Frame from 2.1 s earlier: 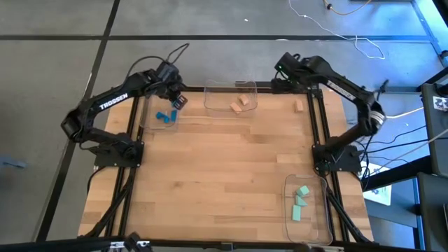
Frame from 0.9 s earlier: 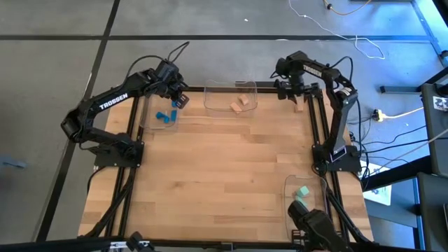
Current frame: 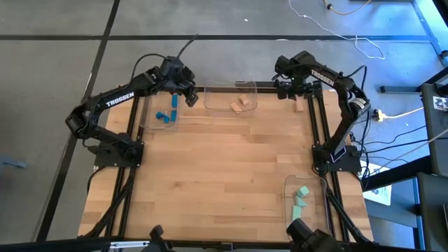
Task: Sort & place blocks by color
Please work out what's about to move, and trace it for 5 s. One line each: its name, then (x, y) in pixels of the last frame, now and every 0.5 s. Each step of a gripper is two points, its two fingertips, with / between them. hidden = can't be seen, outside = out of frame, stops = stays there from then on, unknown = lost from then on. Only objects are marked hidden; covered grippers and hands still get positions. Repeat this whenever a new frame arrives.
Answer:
plain wooden block: (298, 106) (298, 106) (298, 106) hidden hidden hidden hidden (286, 109) (286, 109) (286, 109) hidden
clear plastic container: (307, 209) (307, 209) (307, 209) (308, 203) (308, 198) stops
mint green cube: (302, 191) (302, 191) (302, 191) (305, 185) (306, 182) stops
mint green triangular block: (300, 202) (300, 202) (300, 202) (302, 196) (302, 192) stops
mint green rectangular block: (296, 213) (296, 213) (296, 213) (297, 207) (297, 202) stops
robot's right gripper: (297, 100)/(304, 99) (287, 102)/(294, 103) (293, 114)/(300, 114) (292, 109)/(299, 110) (296, 104)/(303, 105) (293, 105)/(300, 106) (291, 109)/(298, 109) (278, 109)/(285, 108) (284, 106)/(291, 106) (285, 109)/(292, 110) (285, 111)/(292, 111)

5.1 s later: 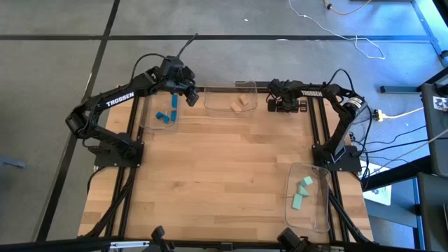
robot's left gripper: (199, 89)/(200, 90) (198, 88)/(200, 90) (198, 88)/(200, 90) (196, 88)/(198, 90) (196, 88)/(197, 89) (195, 90)/(196, 91) (193, 93)/(194, 94) (183, 97)/(183, 98) (169, 111)/(169, 111) (146, 110)/(146, 110) (136, 116)/(136, 116)
robot's right gripper: (285, 112)/(292, 112) (285, 111)/(290, 111) (279, 110)/(284, 109) (271, 102)/(276, 99) (240, 100)/(243, 96) (236, 108)/(241, 103) (238, 111)/(243, 104) (241, 108)/(241, 108) (251, 107)/(251, 107) (290, 112)/(290, 112) (306, 114)/(306, 114)

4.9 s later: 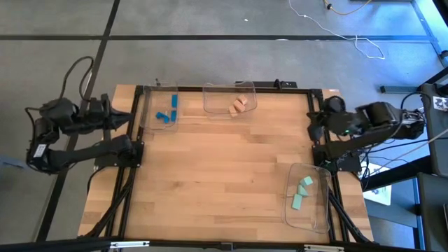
robot's left gripper: (135, 114)/(135, 114) (147, 118)/(147, 118) (162, 120)/(162, 120) (170, 120)/(170, 120) (176, 125)/(176, 125) stops
robot's right gripper: (307, 115)/(307, 115) (307, 119)/(307, 119) (304, 134)/(304, 134) (292, 146)/(292, 146) (284, 151)/(284, 151) (281, 149)/(280, 149) stops

